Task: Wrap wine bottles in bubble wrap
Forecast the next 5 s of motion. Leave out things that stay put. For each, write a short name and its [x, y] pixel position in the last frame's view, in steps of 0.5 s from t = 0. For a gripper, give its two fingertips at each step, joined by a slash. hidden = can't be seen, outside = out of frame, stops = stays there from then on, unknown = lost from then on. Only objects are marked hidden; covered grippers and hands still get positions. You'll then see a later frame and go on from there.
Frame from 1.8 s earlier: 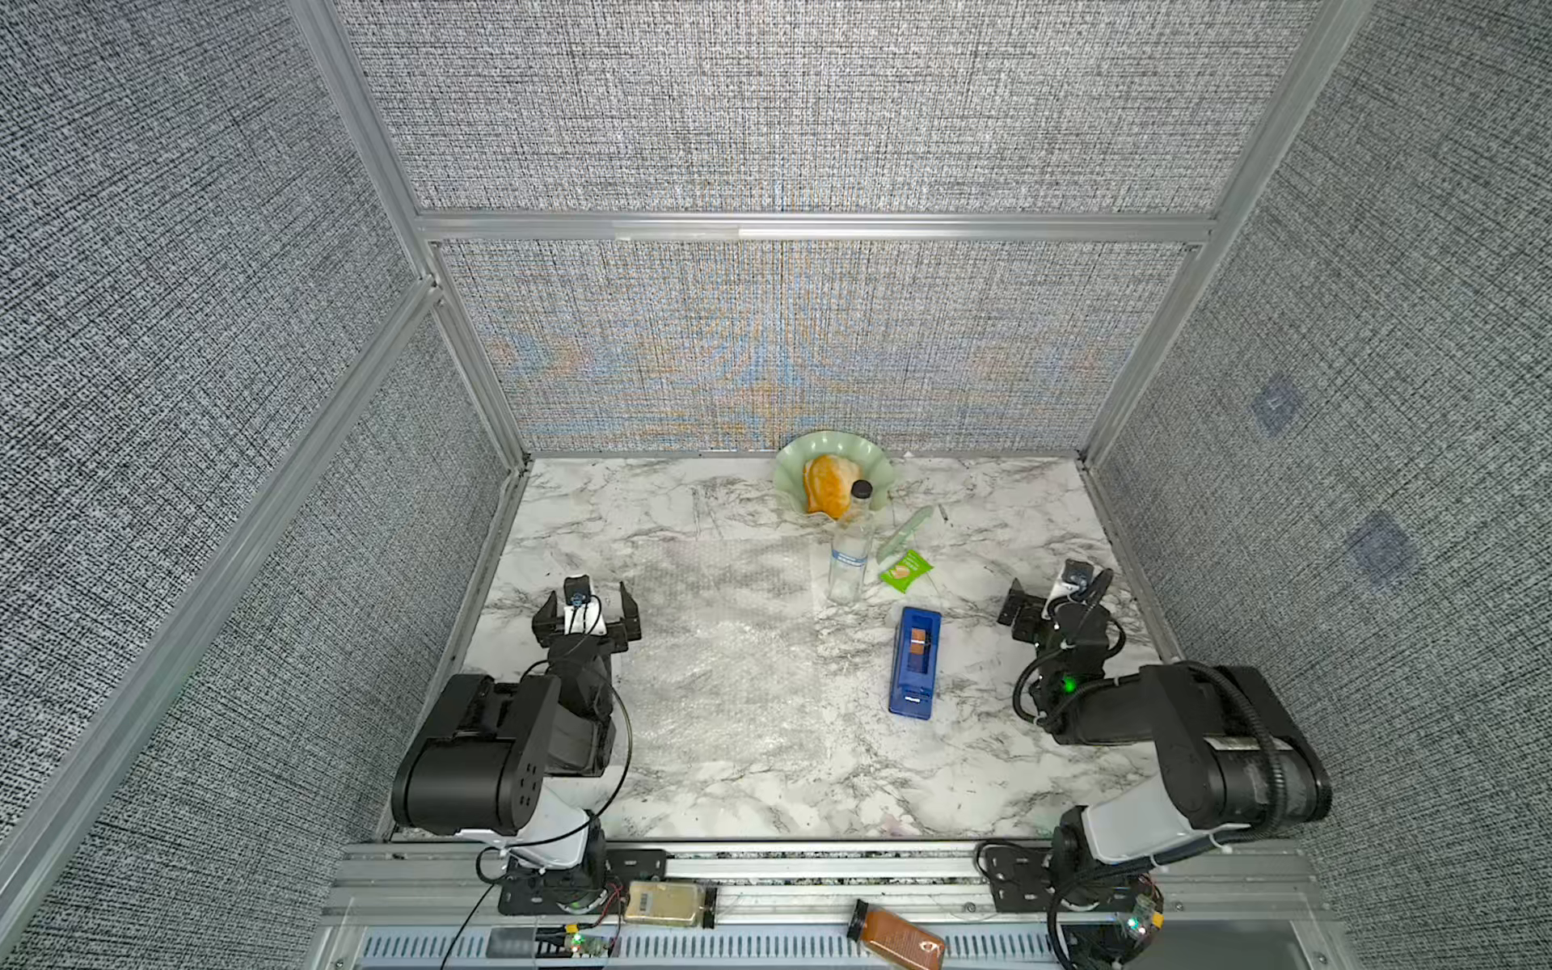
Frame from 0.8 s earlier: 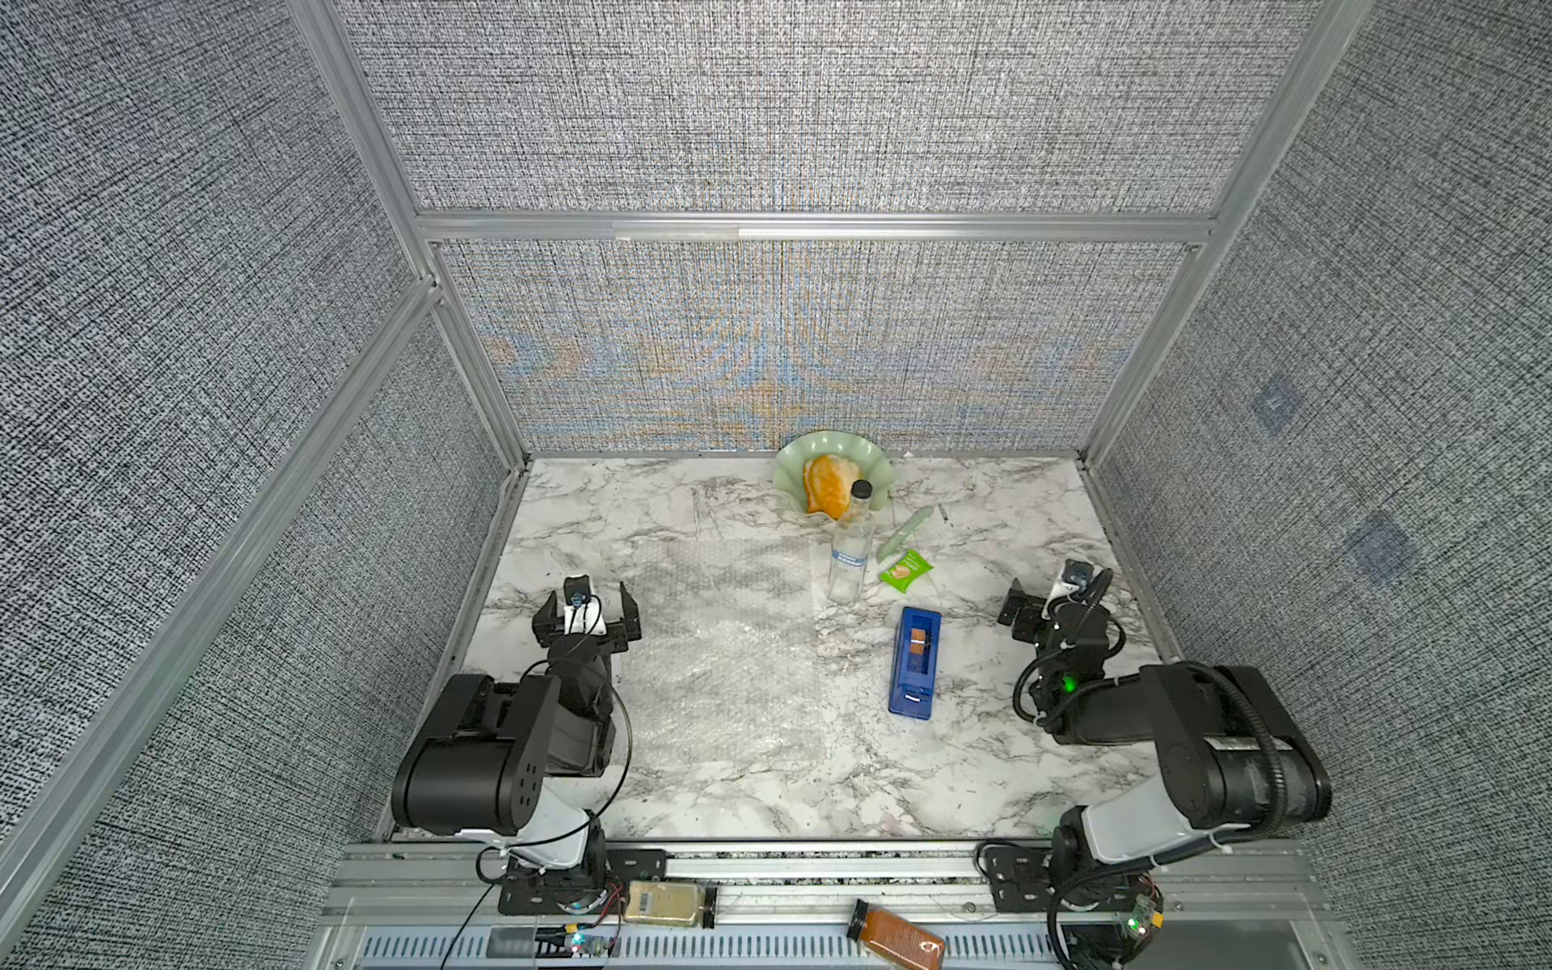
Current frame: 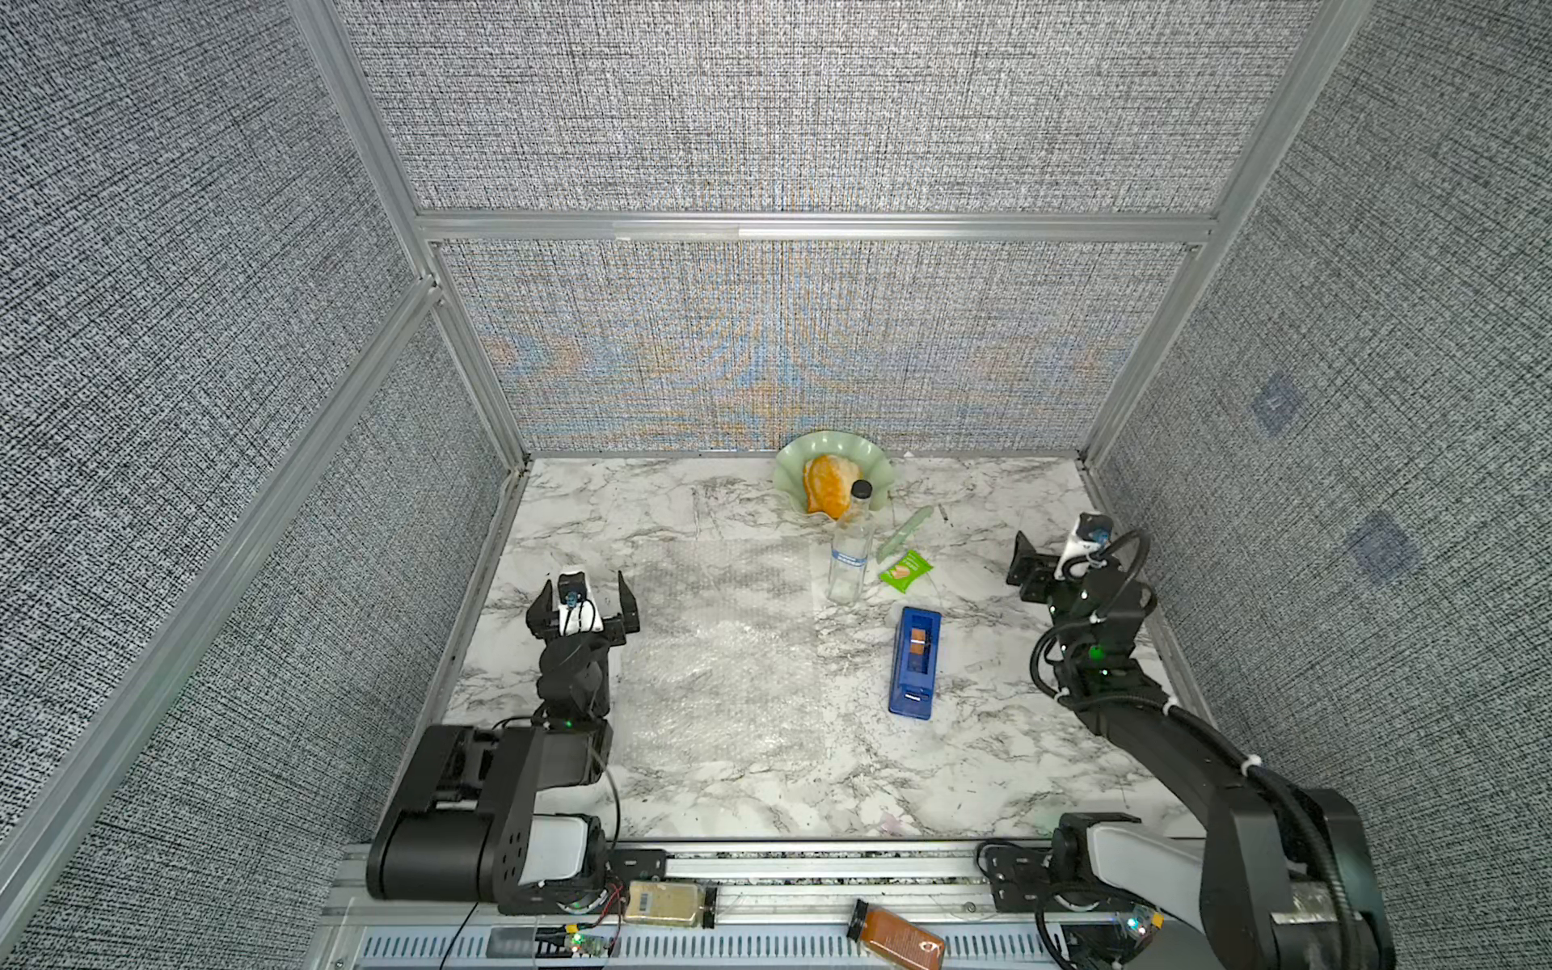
clear glass bottle with black cap: [849, 553] [849, 553] [849, 553] [849, 553] [849, 553] [843, 548] [830, 540] [801, 534] [777, 545] [774, 550] [757, 566]
robot's left gripper: [551, 583]/[616, 574] [635, 510]/[697, 514] [783, 512]/[840, 538] [822, 516]/[875, 543] [830, 517]/[873, 536] [836, 518]/[866, 532] [829, 511]/[861, 522] [788, 518]/[816, 518] [762, 538]/[786, 533] [728, 554]/[770, 544] [666, 614]/[713, 600]
robot's right gripper: [1020, 534]/[1077, 541] [939, 529]/[989, 528] [931, 552]/[977, 555] [935, 557]/[982, 558] [930, 559]/[977, 557] [908, 571]/[953, 562] [885, 582]/[928, 564] [838, 612]/[881, 575] [781, 598]/[808, 566] [778, 596]/[795, 573] [773, 602]/[789, 577]

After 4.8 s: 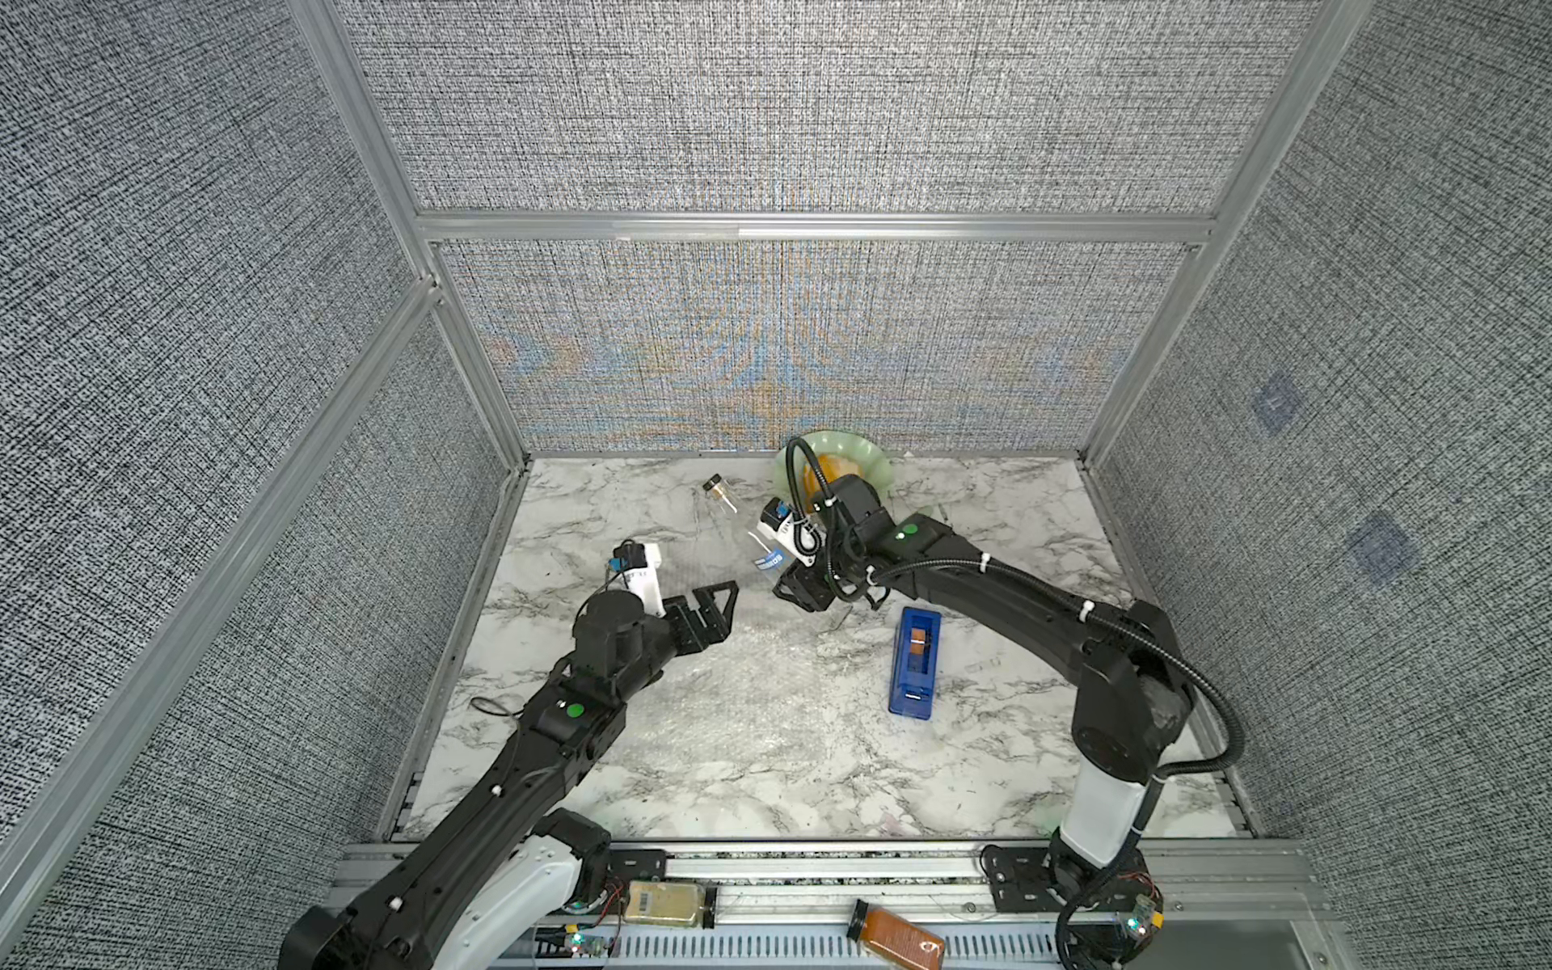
clear glass bottle with black cap: [764, 546] [743, 608] [722, 670] [713, 699] stops
robot's left gripper: [686, 598]/[734, 585] [571, 607]/[616, 574] [549, 591]/[580, 551] [549, 598]/[584, 561] [552, 603]/[588, 567] [607, 613]/[632, 595] [663, 640]/[689, 627] [684, 632]/[712, 623] [727, 610]/[749, 610] [751, 636]/[772, 638] [721, 605]/[753, 610]
robot's right gripper: [777, 590]/[795, 567] [750, 673]/[752, 639] [740, 705]/[734, 672] [743, 711]/[741, 680] [736, 706]/[738, 657] [767, 741]/[773, 686] [775, 772]/[780, 735] [772, 741]/[772, 739] [767, 718]/[767, 716] [776, 711]/[776, 709] [794, 759]/[805, 714]

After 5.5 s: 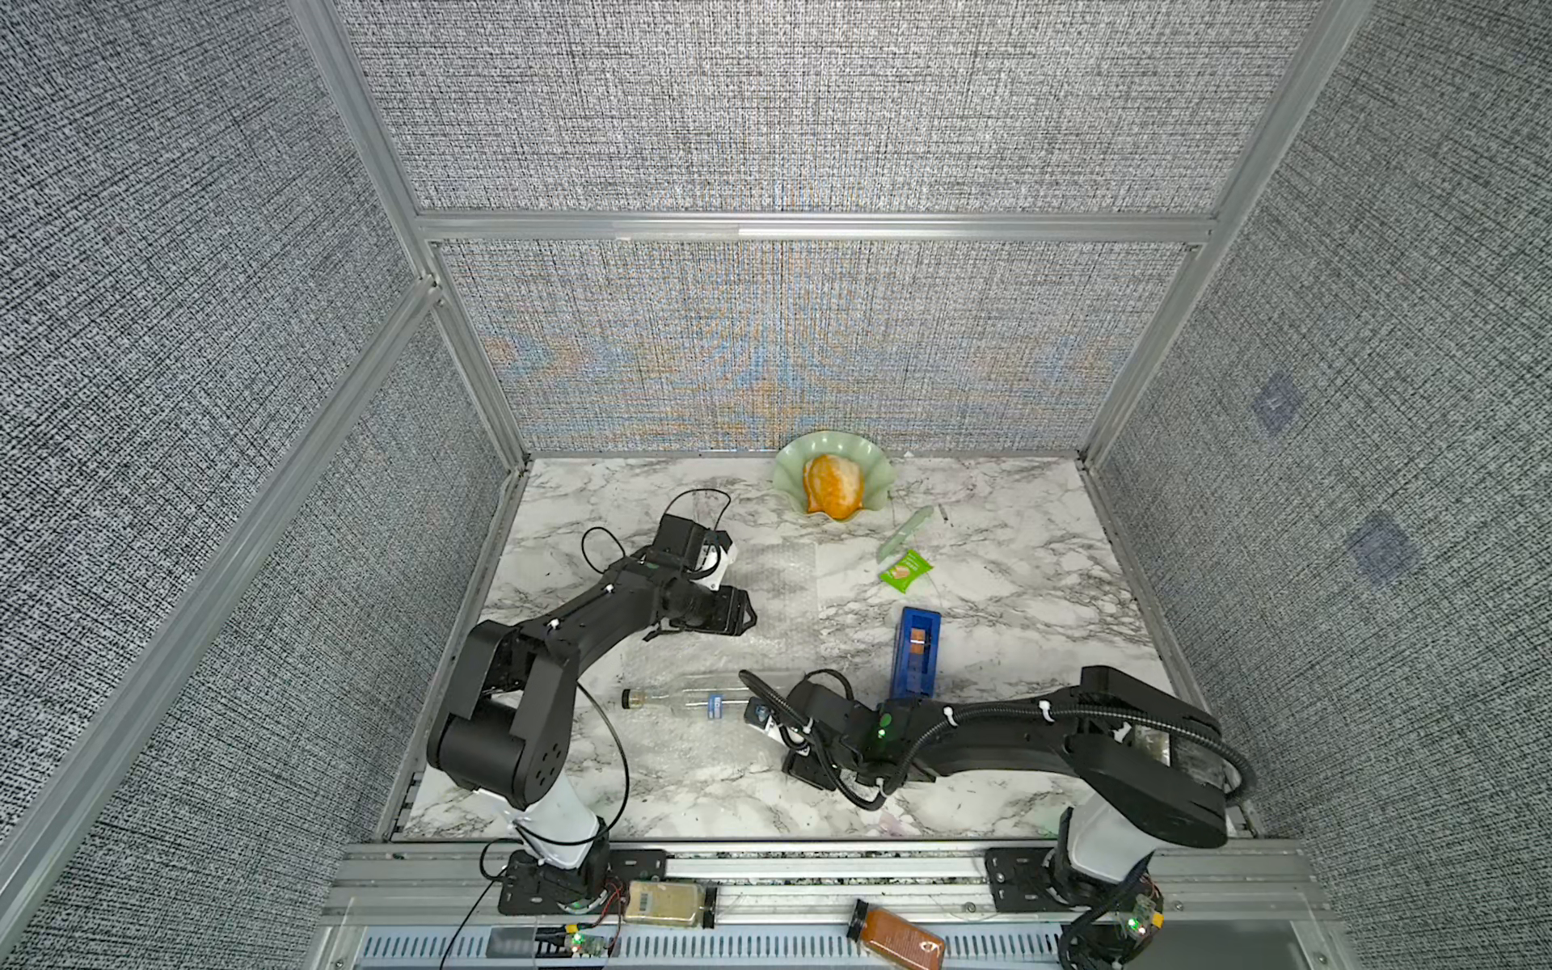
clear glass bottle with black cap: [718, 703] [721, 701] [729, 690] [732, 679] [732, 679] [734, 679] [736, 678] [739, 673] [742, 665] stops
bubble wrap sheet: [723, 650] [723, 649] [728, 646] [735, 640] [739, 635] [743, 633] stops
robot's left gripper: [723, 618]/[755, 621] [720, 641]/[749, 643] [744, 669]/[771, 672] [743, 629]/[773, 634] [717, 587]/[750, 604] [715, 648]/[754, 667] [701, 654]/[737, 665] [729, 658]/[731, 659] [741, 643]/[741, 644] [748, 647]/[748, 647] [731, 639]/[748, 646]
robot's right gripper: [789, 759]/[801, 722] [796, 706]/[797, 705] [788, 703]/[789, 702] [801, 672]/[802, 672] [798, 664]/[798, 664] [798, 662]/[799, 661] [799, 659]/[800, 659] [801, 658]/[802, 657] [788, 686]/[808, 646] [772, 704]/[785, 648] [769, 694]/[781, 656]

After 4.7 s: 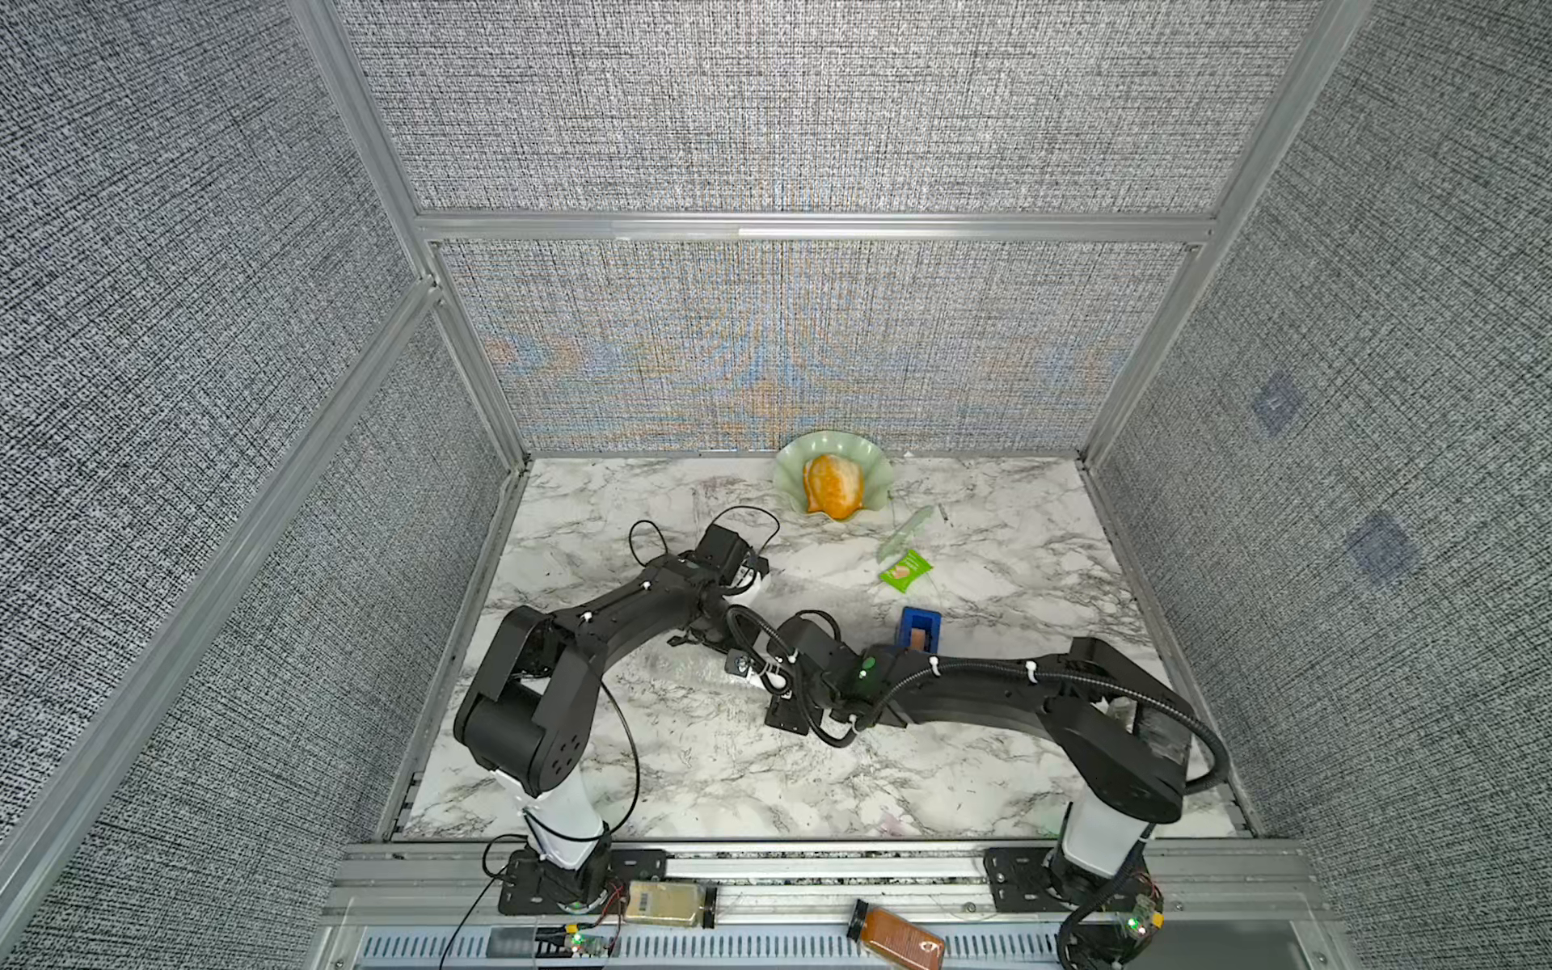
bubble wrap sheet: [752, 630] [752, 635] [753, 642] [756, 651] [759, 661] stops
robot's left gripper: [747, 647]/[748, 647] [721, 621]/[749, 632] [699, 595]/[737, 610] [701, 587]/[734, 594] [743, 601]/[764, 606] [722, 651]/[743, 654] [733, 614]/[756, 619] [730, 640]/[752, 641] [741, 659]/[756, 659] [737, 652]/[759, 655] [707, 612]/[739, 613]
robot's right gripper: [769, 707]/[782, 652] [766, 678]/[776, 651] [773, 665]/[784, 642] [784, 688]/[807, 649] [855, 642]/[890, 627] [838, 626]/[855, 619] [819, 587]/[845, 572] [782, 687]/[803, 646] [778, 705]/[788, 644] [772, 701]/[776, 666] [775, 697]/[782, 674]

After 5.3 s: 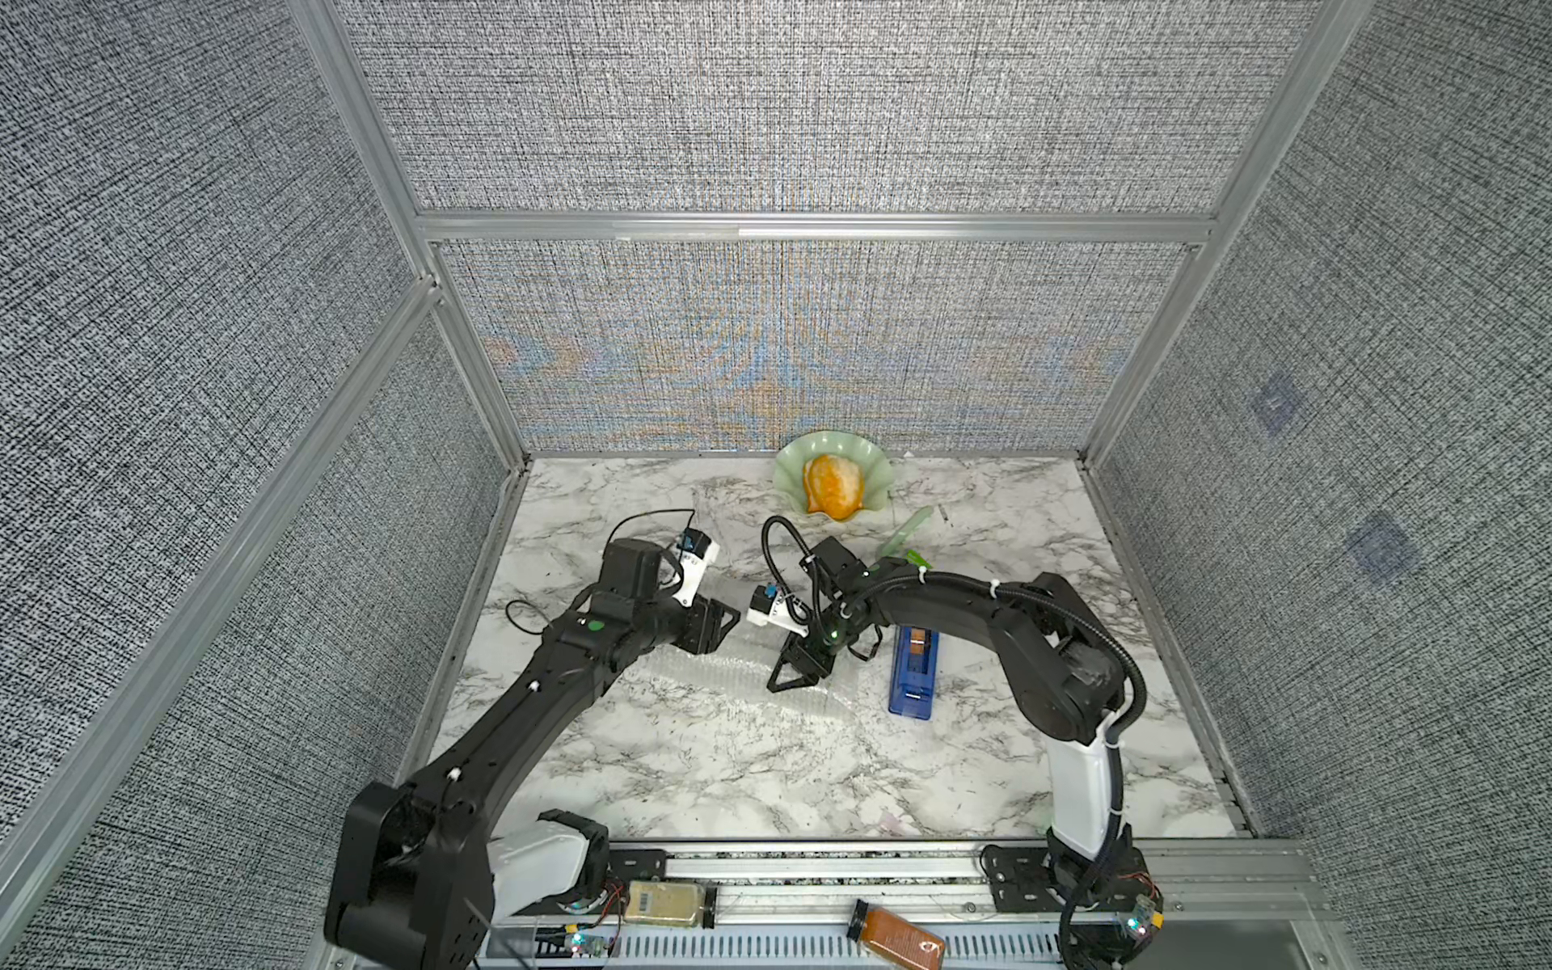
clear glass bottle with black cap: [752, 667] [761, 664] [774, 667] [782, 665] [788, 681] [792, 691] [794, 696] [788, 701] [774, 704] [761, 706] [758, 703]
bubble wrap sheet: [759, 662] [771, 660] [781, 662] [787, 660] [793, 676] [797, 687] [801, 693] [795, 698] [781, 702] [771, 703] [766, 701]
robot's left gripper: [709, 604]/[738, 616] [744, 641]/[746, 691] [760, 663]/[745, 709] [767, 656]/[758, 687] [770, 660]/[762, 694] [768, 677]/[763, 714] [791, 683]/[786, 718] [793, 682]/[790, 717] [764, 686]/[761, 730] [755, 653]/[762, 706] [690, 575]/[737, 599]
robot's right gripper: [774, 690]/[782, 671] [782, 688]/[789, 676] [786, 686]/[793, 676] [788, 686]/[796, 676] [803, 652]/[820, 628] [852, 621]/[882, 594] [860, 650]/[890, 632] [852, 698]/[882, 661] [836, 728]/[859, 698] [835, 736]/[850, 717] [812, 750]/[838, 726]

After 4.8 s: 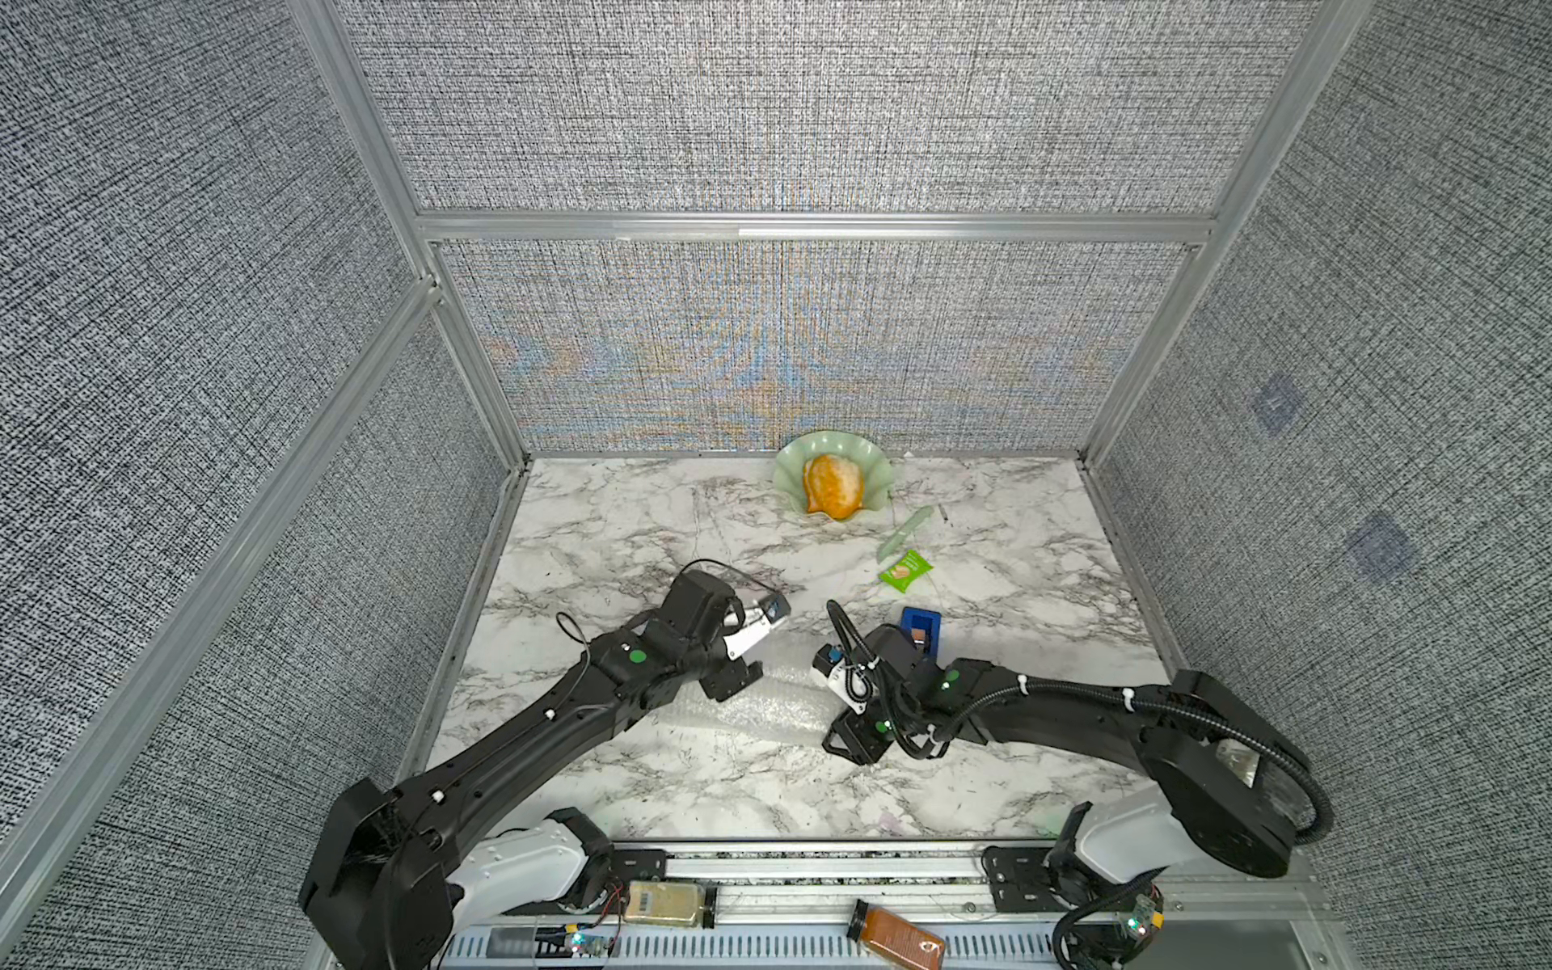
clear glass bottle with black cap: [759, 703] [757, 703] [757, 703] [759, 701] [764, 701] [761, 708] [761, 708] [769, 688] [771, 675] stops
robot's left gripper: [732, 619]/[757, 662] [623, 622]/[667, 615] [642, 671]/[647, 666] [666, 685]/[666, 685] [675, 682]/[676, 681] [667, 670]/[669, 669] [664, 662]/[666, 661] [660, 641]/[684, 632] [720, 694]/[746, 675] [742, 682]/[762, 660] [751, 671]/[771, 651]
robot's right gripper: [825, 748]/[841, 731] [815, 724]/[850, 695] [801, 667]/[832, 648] [786, 682]/[812, 666] [793, 677]/[828, 653] [793, 739]/[809, 676] [799, 742]/[812, 698] [792, 728]/[808, 707] [764, 717]/[785, 710] [756, 708]/[774, 710] [758, 702]/[778, 705]

